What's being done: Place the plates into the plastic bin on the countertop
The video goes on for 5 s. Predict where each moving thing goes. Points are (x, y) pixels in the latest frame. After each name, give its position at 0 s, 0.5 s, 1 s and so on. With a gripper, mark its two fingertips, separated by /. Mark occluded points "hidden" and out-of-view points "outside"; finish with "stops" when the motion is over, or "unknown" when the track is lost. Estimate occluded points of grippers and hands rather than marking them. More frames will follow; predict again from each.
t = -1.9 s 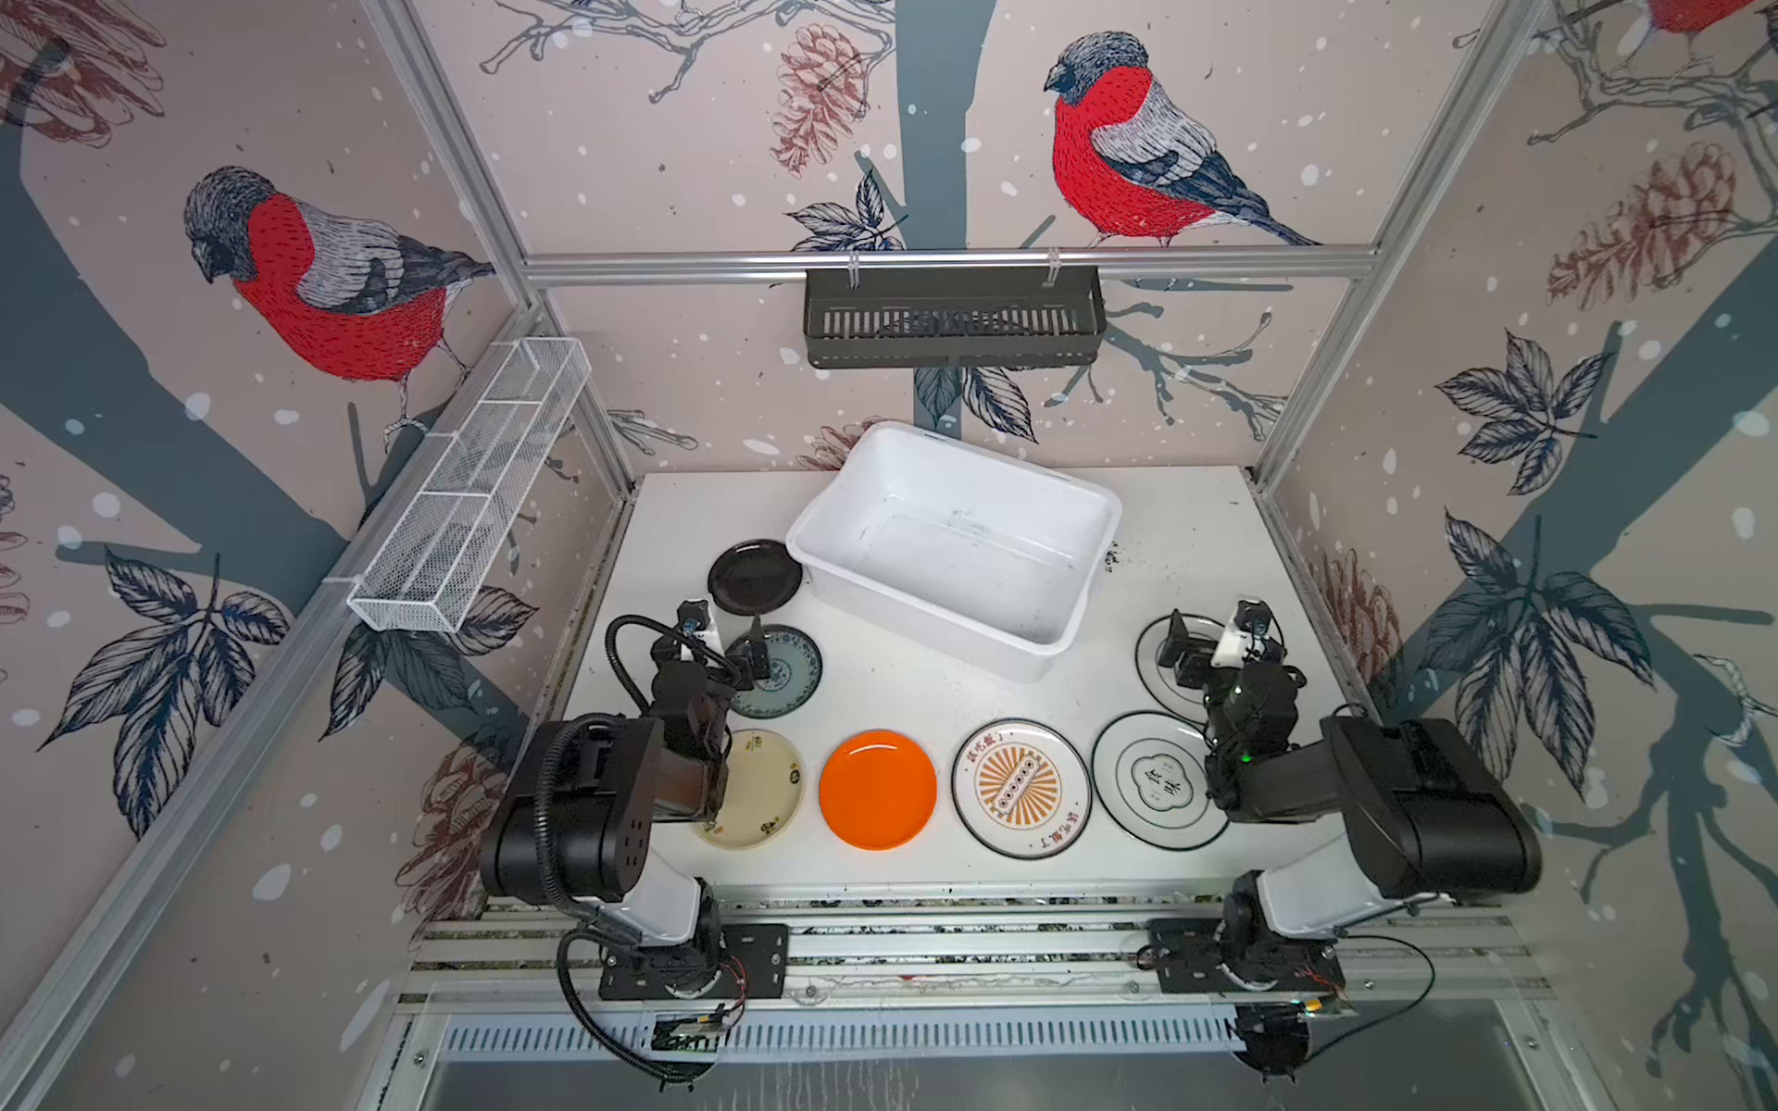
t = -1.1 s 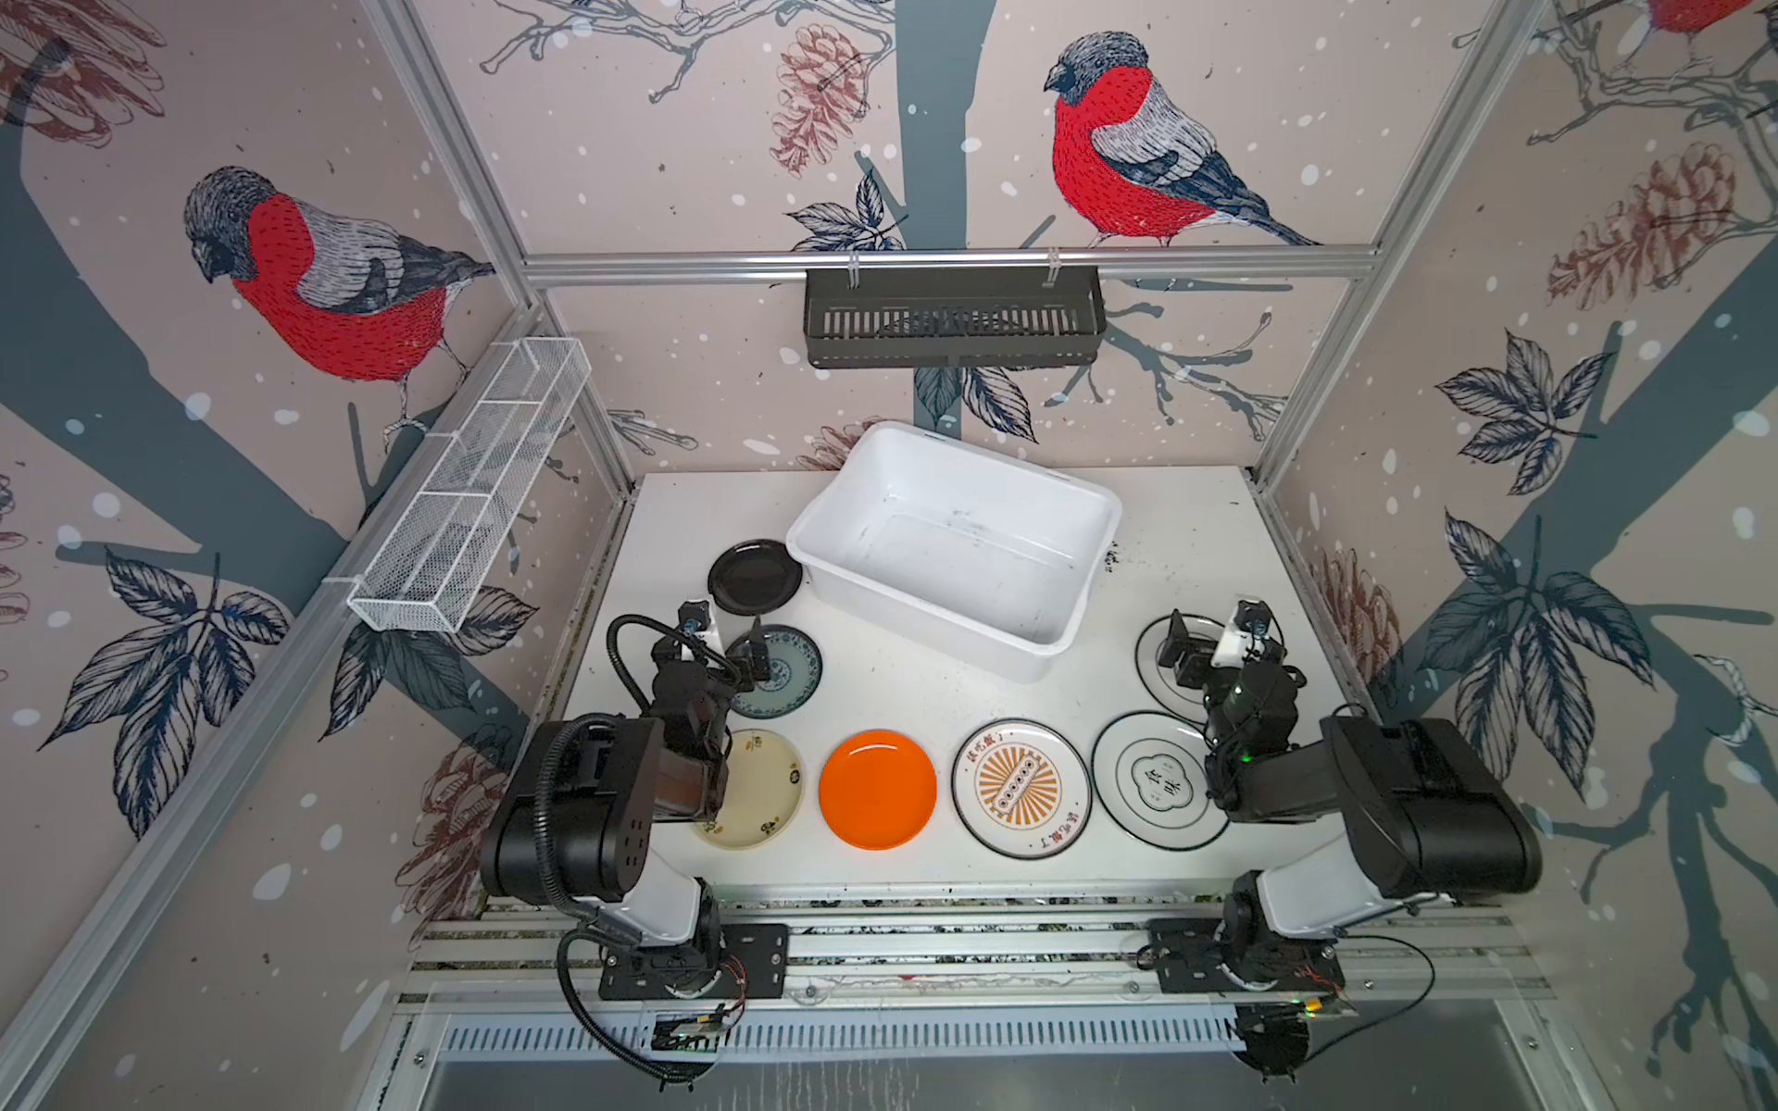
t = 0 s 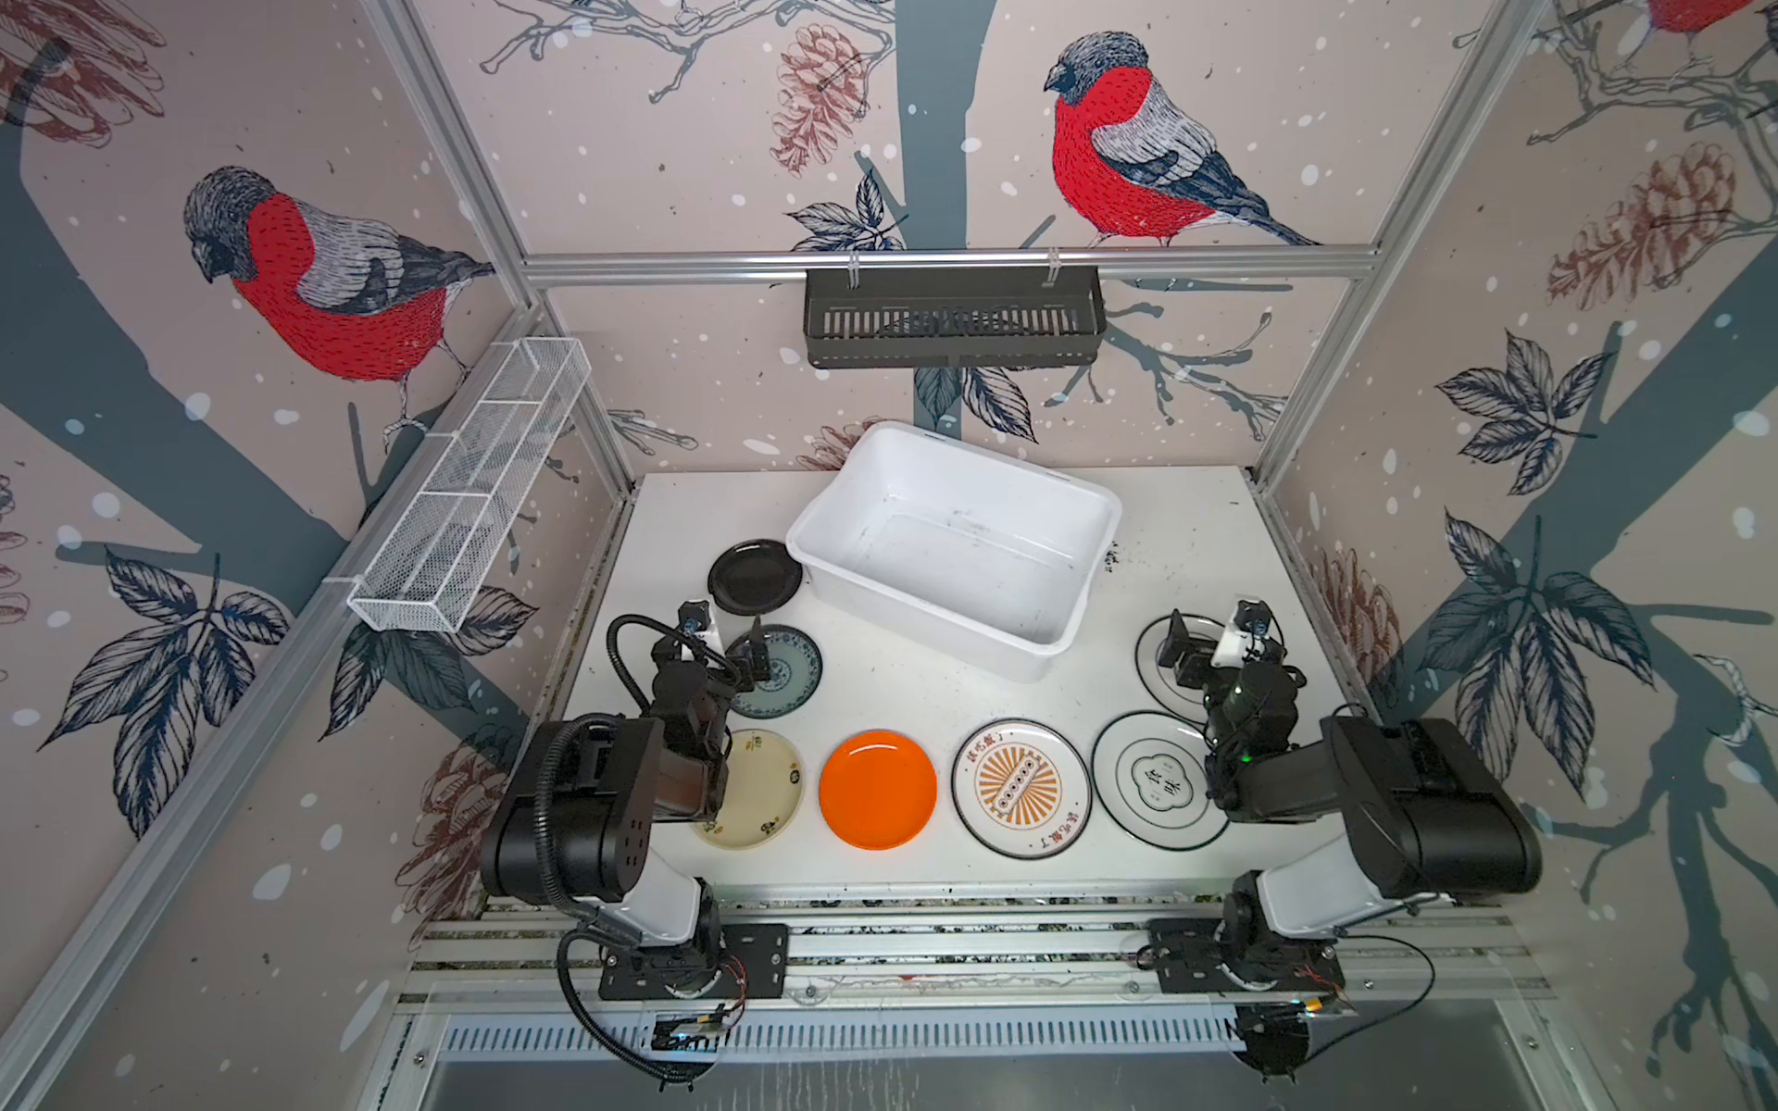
robot's left gripper: (687, 622)/(756, 619) (688, 607)/(757, 605) (678, 567)/(752, 569) (693, 560)/(765, 568) (708, 548)/(778, 561) (742, 562)/(808, 581) (746, 566)/(812, 585) stops
robot's right gripper: (1177, 610)/(1245, 620) (1177, 610)/(1245, 620) (1201, 612)/(1270, 633) (1215, 548)/(1282, 577) (1206, 582)/(1257, 620) (1220, 640)/(1261, 688) (1238, 673)/(1271, 726) (1239, 704)/(1261, 752) (1231, 701)/(1243, 738) (1226, 696)/(1232, 721) (1226, 697)/(1228, 710)

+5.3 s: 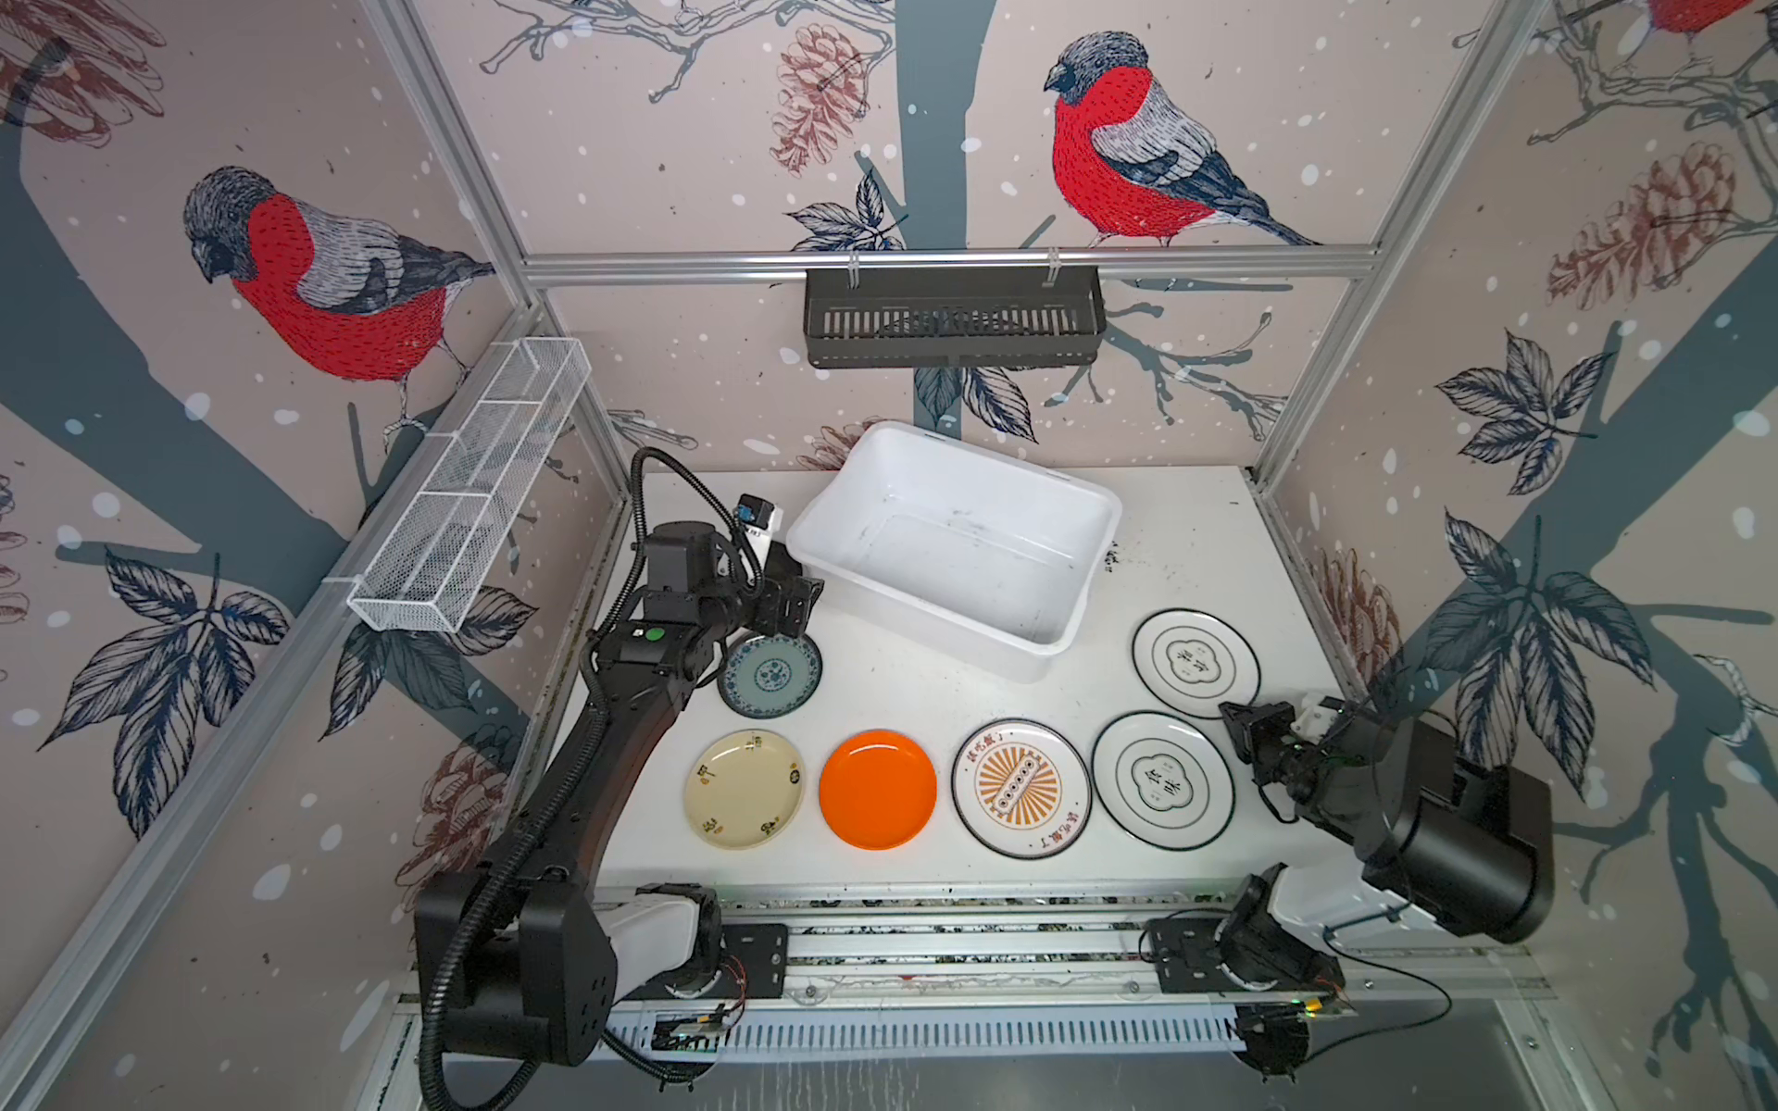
white plate with dark rim: (1195, 664) (1211, 638) (1226, 612) (1216, 566) (1118, 507) (985, 499) (938, 511) (909, 527) (898, 544) stops
robot's left gripper: (757, 562)/(820, 584) (757, 559)/(821, 581) (754, 544)/(819, 566) (743, 529)/(812, 549) (729, 509)/(801, 524) (730, 504)/(802, 518) (735, 504)/(806, 517) (741, 509)/(810, 523) stops
robot's right gripper: (1227, 702)/(1227, 707) (1230, 701)/(1230, 703) (1258, 659)/(1258, 660) (1259, 610)/(1259, 612) (1163, 537)/(1164, 538) (1033, 515)/(1035, 516) (963, 509)/(964, 510) (947, 527)/(948, 528) (940, 543)/(943, 546) (937, 547)/(946, 556) (936, 541)/(954, 556)

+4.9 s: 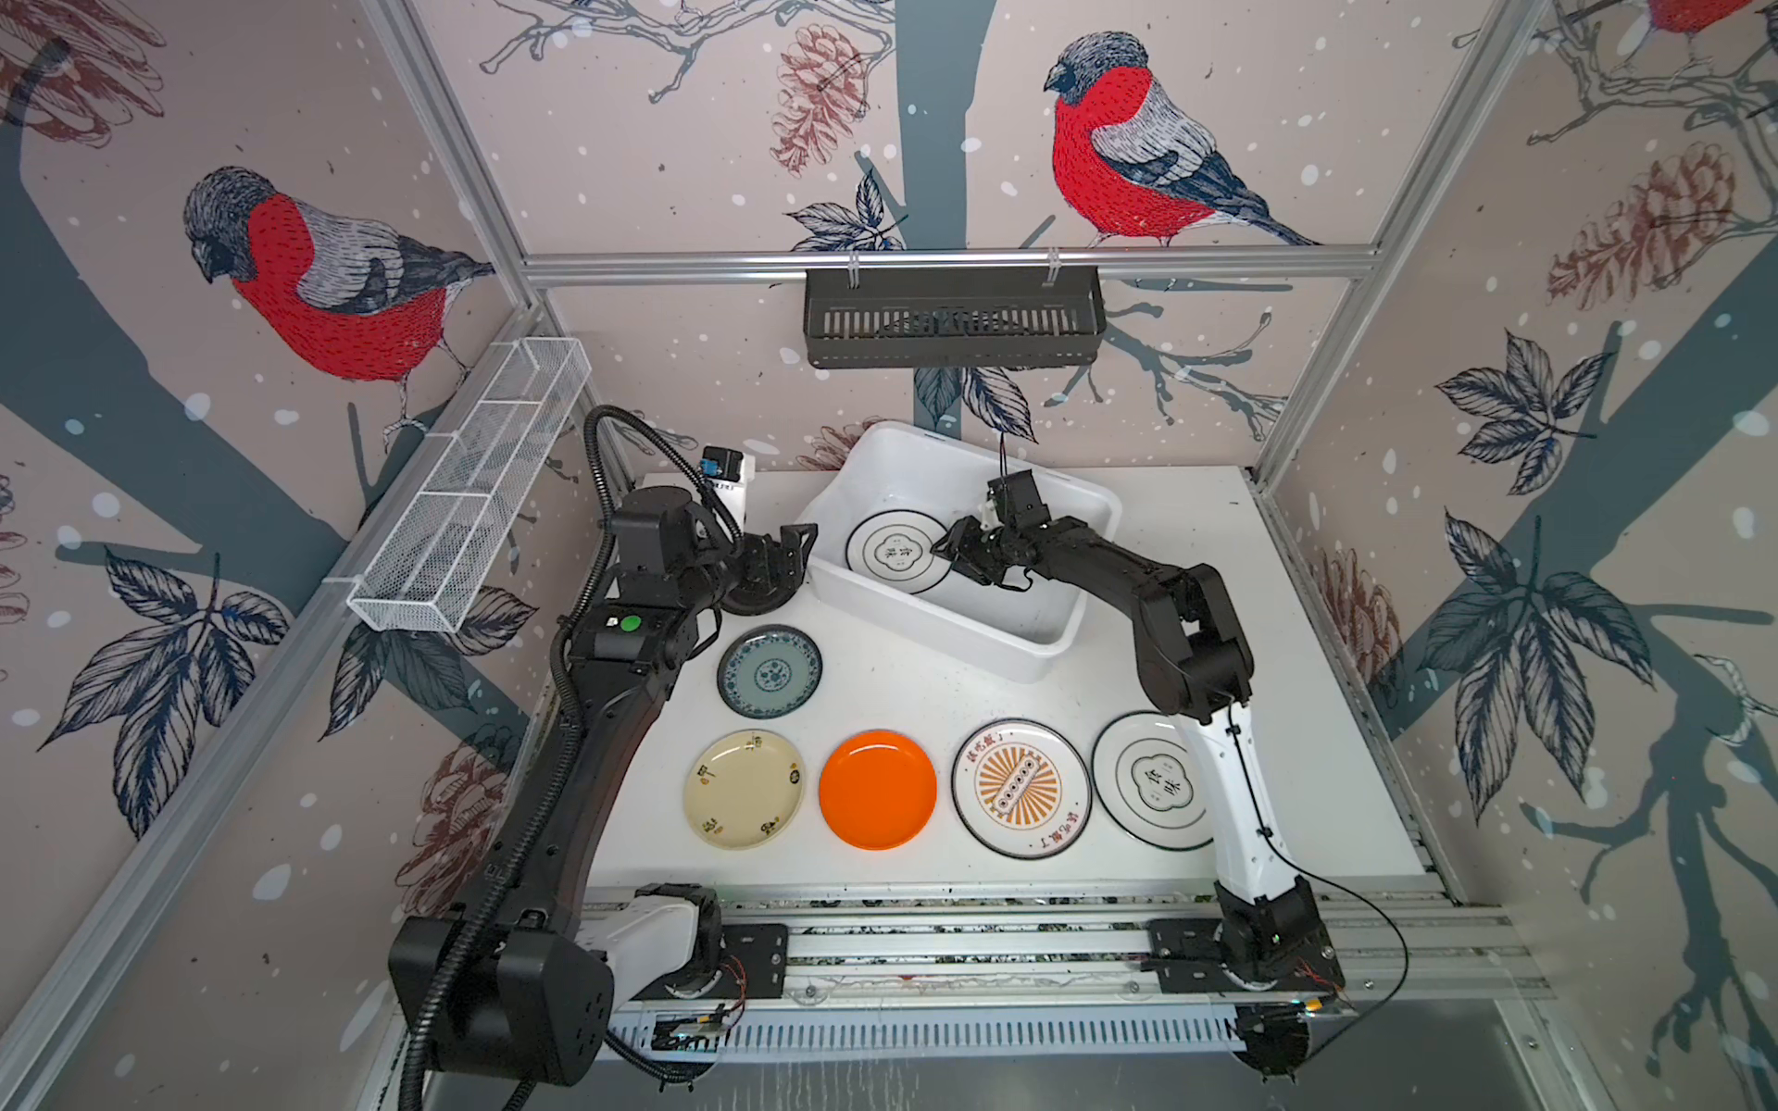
white plate with dark rim: (1161, 780) (1161, 780) (1161, 780) (1161, 780) (1161, 780) (1161, 778) (1161, 765) (1160, 746) (1158, 725) (1156, 697) (1156, 697)
robot's right gripper: (936, 541)/(953, 557) (941, 533)/(964, 550) (949, 506)/(975, 523) (1016, 530)/(1049, 545) (1084, 730)/(1113, 744) (1083, 828)/(1114, 845) (1093, 829)/(1127, 847) (1102, 818)/(1136, 837) (1127, 769)/(1158, 792) (1147, 722)/(1175, 747) (1185, 735)/(1205, 765)

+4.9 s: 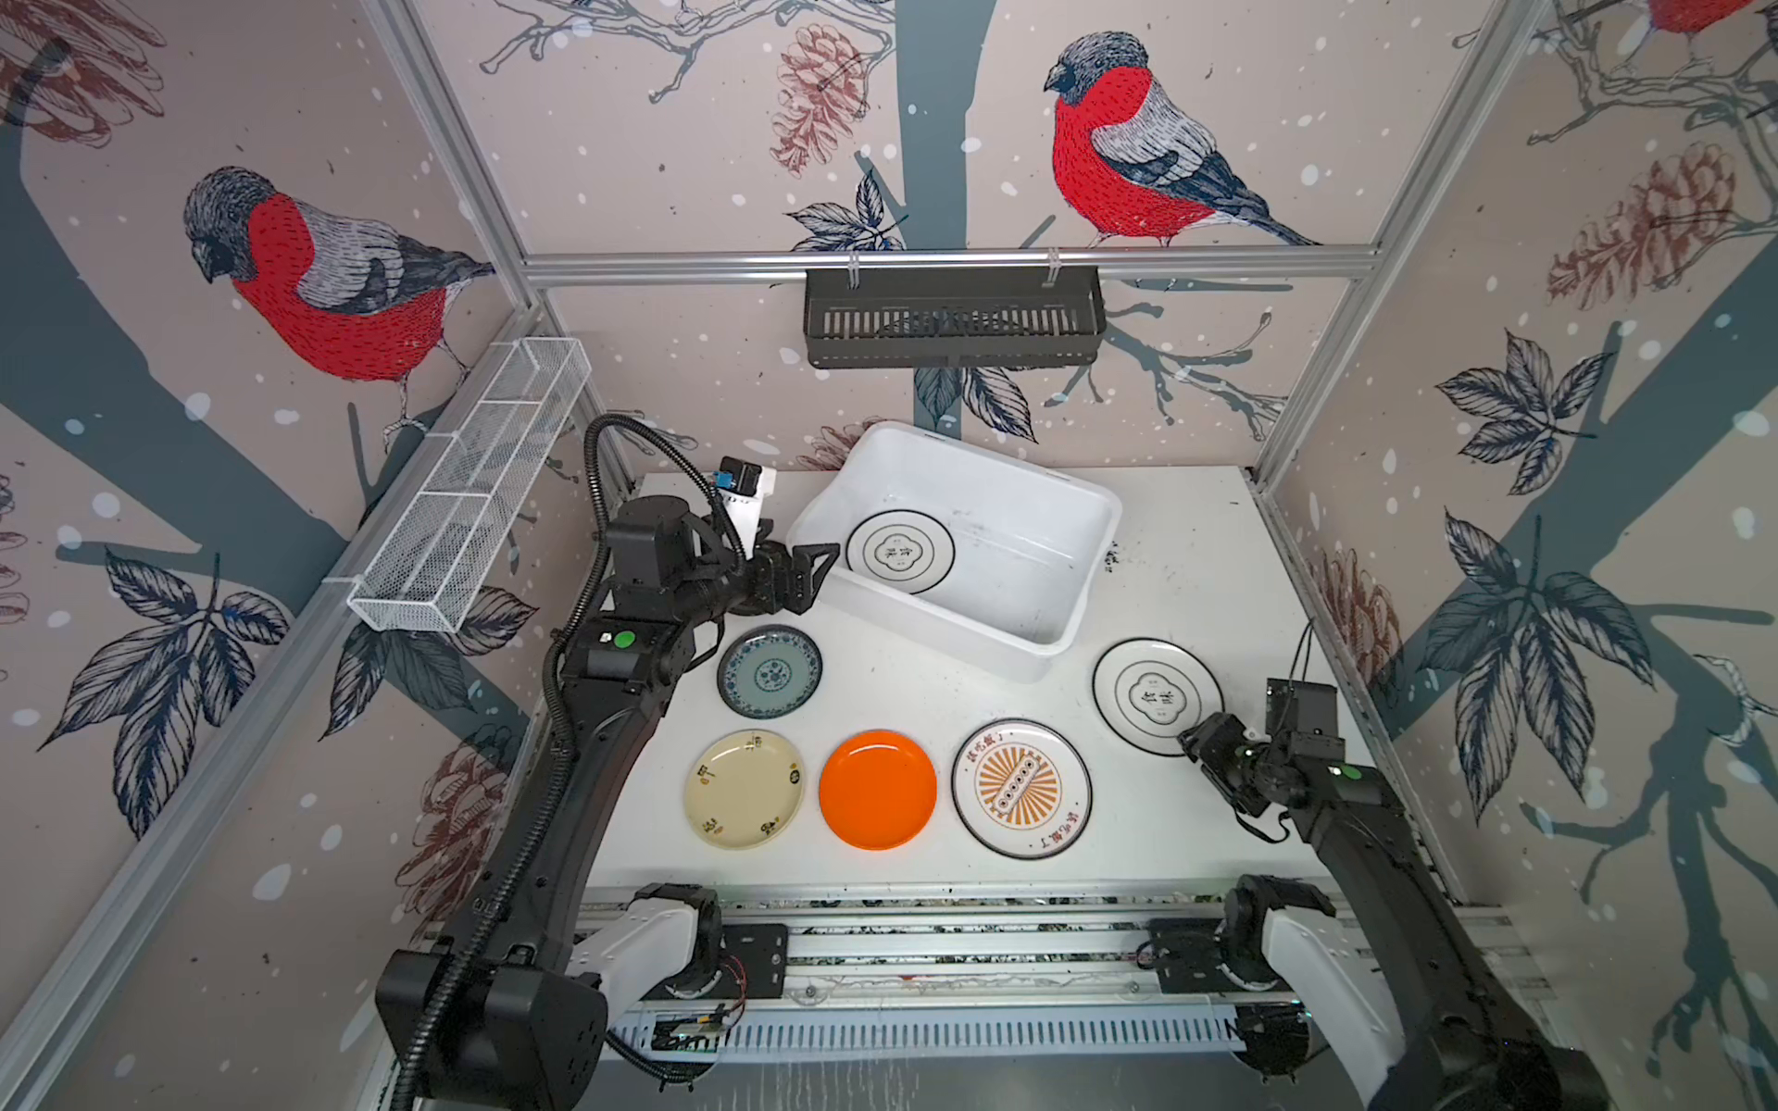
white plate with dark rim: (1156, 697) (1156, 697) (1156, 697) (1156, 697) (1161, 693) (1175, 684) (1194, 659) (1215, 617) (1186, 562) (1086, 517) (980, 503)
robot's right gripper: (1178, 730)/(1201, 759) (1184, 738)/(1196, 767) (1186, 729)/(1193, 752) (1186, 728)/(1190, 741) (1193, 735)/(1194, 739) (1205, 734)/(1206, 736) (1234, 694)/(1234, 696) (1254, 663)/(1254, 665) (1247, 602)/(1248, 604) (1118, 536)/(1120, 537) (1022, 520)/(1023, 521)

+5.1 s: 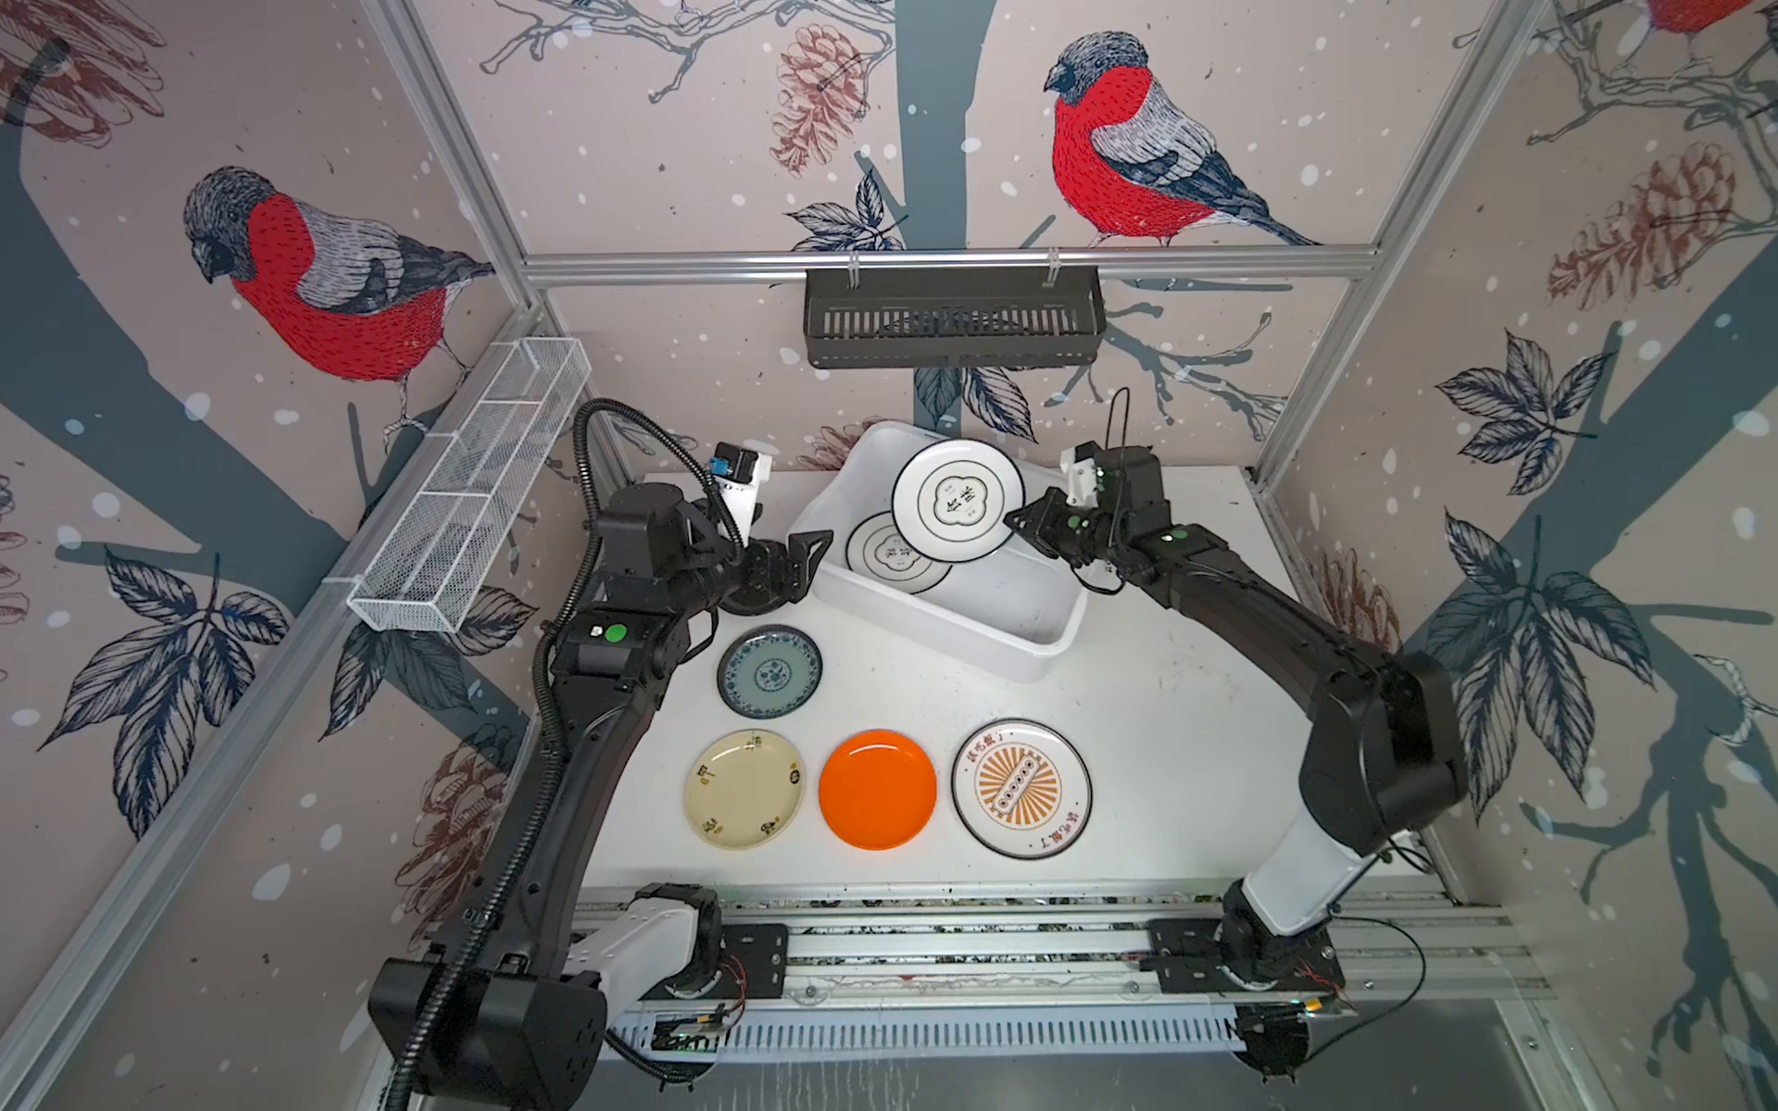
white plate with dark rim: (959, 500) (931, 502) (933, 511) (930, 529) (920, 544) (908, 547) stops
robot's left gripper: (763, 507)/(830, 534) (718, 488)/(795, 514) (701, 478)/(782, 505) (702, 491)/(783, 511) (706, 494)/(785, 511) (709, 498)/(788, 516) (709, 506)/(788, 523) (710, 510)/(789, 527) (710, 510)/(789, 528) (731, 510)/(804, 535) (768, 510)/(833, 546)
robot's right gripper: (1009, 515)/(1010, 516) (981, 505)/(982, 506) (977, 513)/(979, 514) (974, 529)/(975, 531) (963, 542)/(965, 543) (952, 545)/(957, 550) (943, 547)/(951, 555) (943, 548)/(956, 559) (950, 538)/(964, 549) (994, 477)/(1010, 487) (1062, 624)/(1078, 632)

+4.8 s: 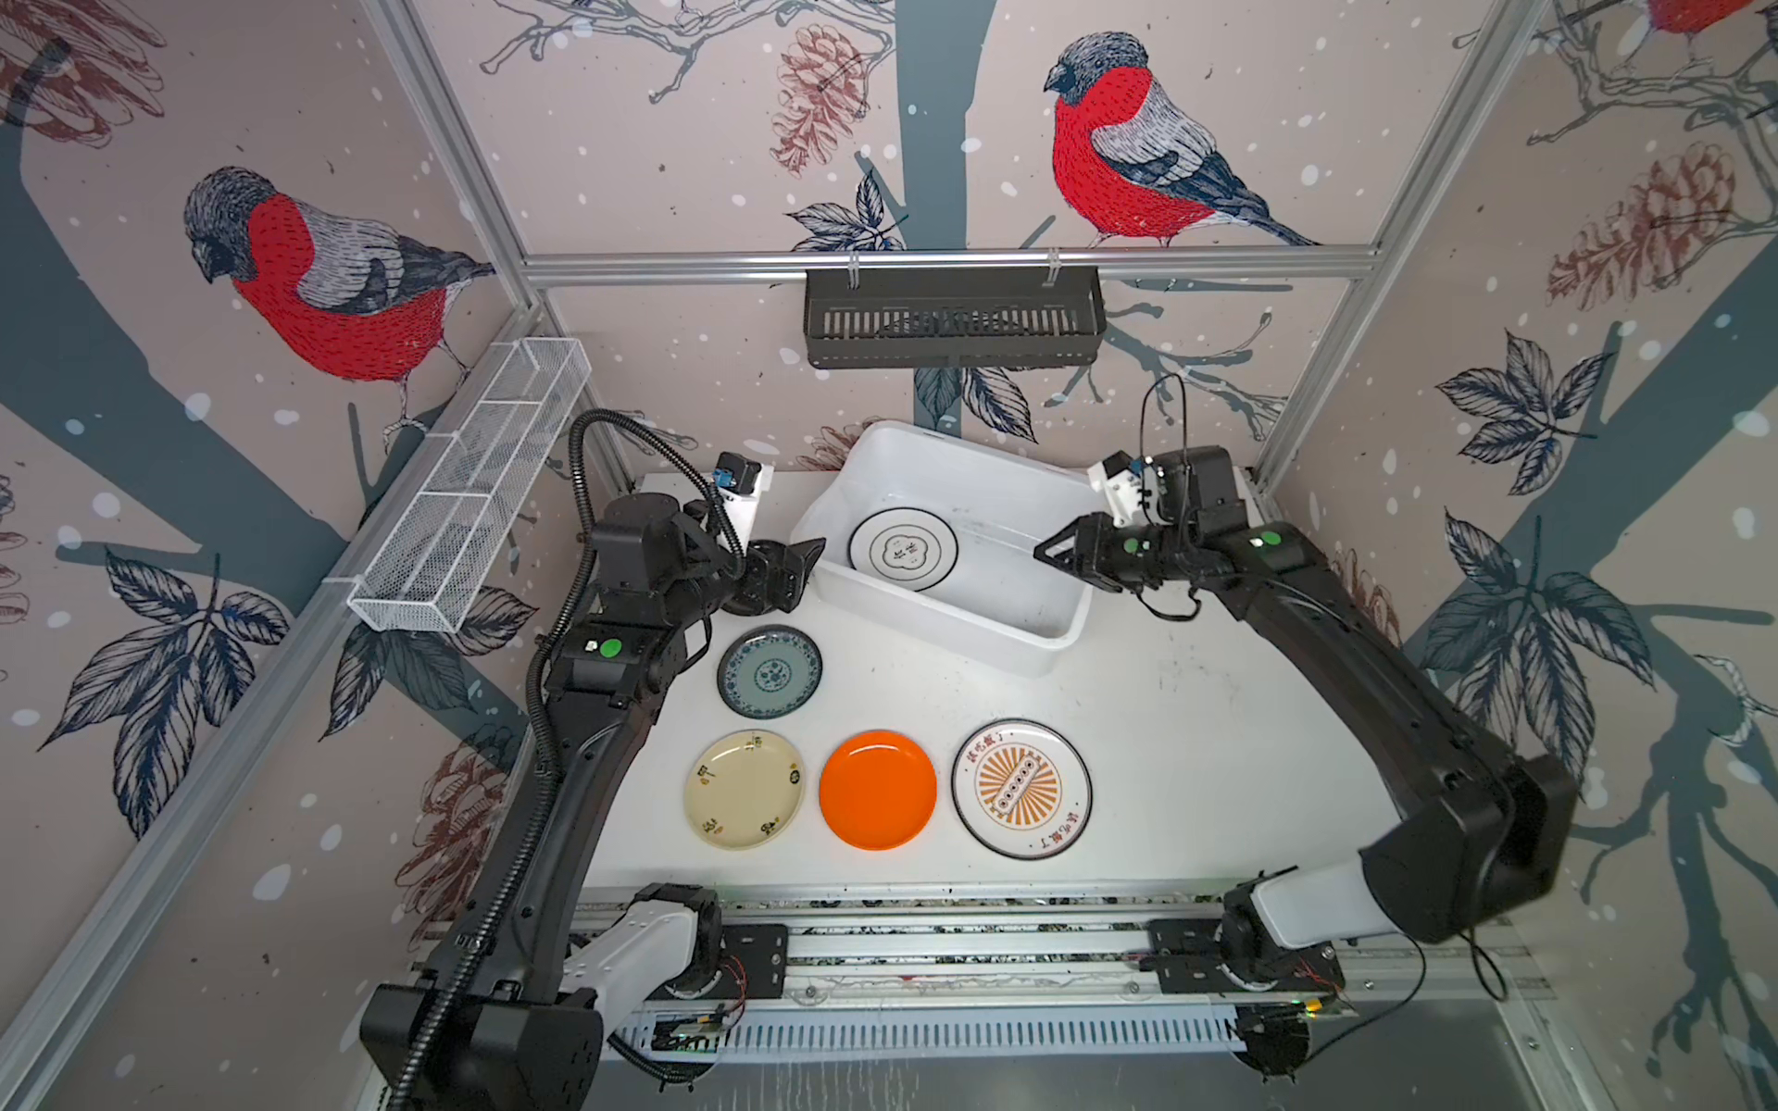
white plate with orange sunburst: (1022, 789) (1022, 789) (1022, 789) (1022, 789) (1022, 789) (1013, 782) (1016, 772) (1019, 760) (1011, 752) (974, 650) (941, 551)
robot's left gripper: (754, 507)/(822, 541) (782, 514)/(845, 554) (790, 516)/(853, 559) (786, 519)/(850, 561) (783, 524)/(848, 564) (781, 529)/(846, 567) (781, 526)/(847, 564) (783, 521)/(848, 559) (779, 508)/(846, 543) (768, 481)/(840, 512) (765, 477)/(838, 514)
robot's right gripper: (1035, 550)/(1051, 558) (1091, 705)/(1106, 716) (1097, 788)/(1111, 805) (1078, 795)/(1091, 812) (1067, 792)/(1078, 805) (1065, 794)/(1068, 797) (1067, 786)/(1068, 787) (1074, 765)/(1075, 766) (1069, 747)/(1071, 748) (1034, 667)/(1036, 668) (996, 528)/(998, 529)

